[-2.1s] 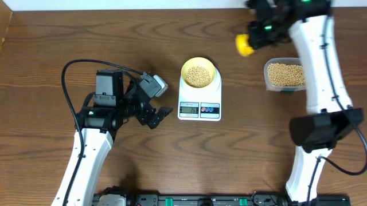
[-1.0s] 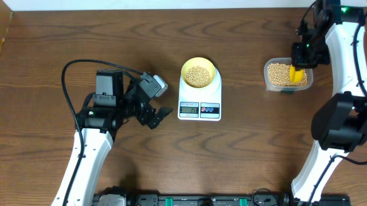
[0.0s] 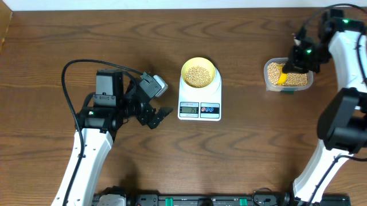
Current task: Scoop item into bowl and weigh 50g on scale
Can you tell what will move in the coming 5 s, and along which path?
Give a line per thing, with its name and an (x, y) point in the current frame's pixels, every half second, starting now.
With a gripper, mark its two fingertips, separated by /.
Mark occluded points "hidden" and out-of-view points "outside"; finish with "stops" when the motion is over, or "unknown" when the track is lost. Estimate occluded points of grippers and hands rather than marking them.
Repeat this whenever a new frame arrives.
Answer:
yellow measuring scoop: (284, 73) (292, 68) (293, 63) (284, 53) (240, 50) (213, 59) (204, 62) (201, 65) stops
robot's right gripper: (285, 70)/(285, 70) (302, 70)/(302, 70) (301, 62)/(301, 62) (290, 54)/(290, 54) (248, 50)/(248, 50) (217, 60)/(217, 60) (209, 62)/(209, 62) (204, 66)/(204, 66) (203, 68)/(203, 68) stops

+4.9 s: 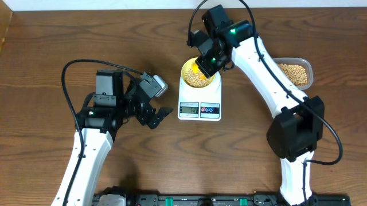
yellow measuring scoop: (200, 68) (200, 68) (201, 66) (212, 56) (263, 50) (296, 56) (302, 62) hidden (208, 48) (202, 60) (202, 64)
robot's right gripper: (202, 69)/(202, 69) (202, 69)/(202, 69) (200, 69)/(200, 69) (216, 55)/(216, 55) (271, 41)/(271, 41) (305, 55)/(305, 55) (299, 57)/(299, 57) (268, 40)/(268, 40) (211, 49)/(211, 49) (205, 60)/(205, 60) (205, 64)/(205, 64)

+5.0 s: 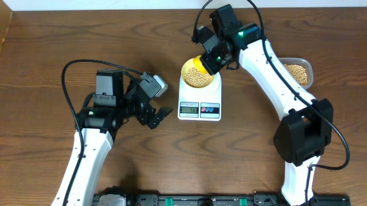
yellow measuring scoop: (202, 64) (202, 66) (200, 70) (198, 73) (198, 70) (204, 61) (224, 57) (261, 62) (286, 64) (263, 56) (240, 48)
robot's right gripper: (205, 64)/(205, 64) (204, 67)/(204, 67) (200, 71)/(200, 71) (200, 76)/(200, 76) (203, 71)/(203, 71) (209, 60)/(209, 60) (229, 52)/(229, 52) (276, 51)/(276, 51) (296, 69)/(296, 69) (294, 67)/(294, 67) (259, 49)/(259, 49)

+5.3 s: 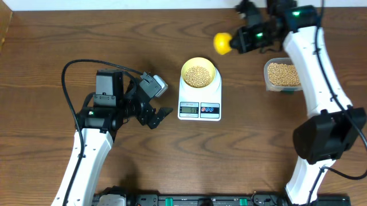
yellow measuring scoop: (227, 43) (204, 59) (202, 67) (200, 71) (197, 73) (196, 74) (196, 73) (199, 68) (205, 61) (219, 52) (254, 41)
robot's right gripper: (227, 45)/(227, 45) (205, 61)/(205, 61) (204, 69)/(204, 69) (204, 71)/(204, 71) (200, 74)/(200, 74) (199, 76)/(199, 76) (198, 75)/(198, 75) (204, 68)/(204, 68) (212, 60)/(212, 60) (217, 55)/(217, 55) (273, 39)/(273, 39)

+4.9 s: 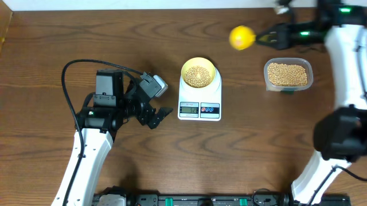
yellow measuring scoop: (248, 38) (277, 53) (305, 68) (306, 63) (240, 51) (208, 60) (200, 66) (198, 68) (193, 72) (196, 66) (201, 58)
robot's right gripper: (257, 40)/(257, 40) (304, 56)/(304, 56) (305, 63)/(305, 63) (300, 58)/(300, 58) (240, 46)/(240, 46) (212, 58)/(212, 58) (201, 70)/(201, 70) (201, 69)/(201, 69) (198, 77)/(198, 77) (201, 76)/(201, 76) (207, 64)/(207, 64)

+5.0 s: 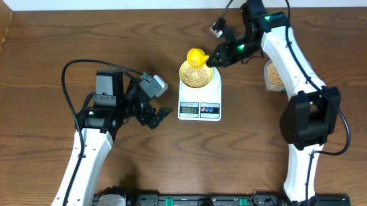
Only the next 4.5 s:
yellow measuring scoop: (201, 58) (210, 49) (248, 50) (288, 56) (298, 67) (298, 68) (296, 70) (297, 77) (297, 81) (298, 81)
robot's right gripper: (207, 64)/(207, 64) (214, 55)/(214, 55) (263, 46)/(263, 46) (294, 64)/(294, 64) (298, 71)/(298, 71) (295, 71)/(295, 71) (294, 78)/(295, 79) (292, 76)/(310, 88) (297, 86)/(322, 99) (315, 65)/(346, 77)

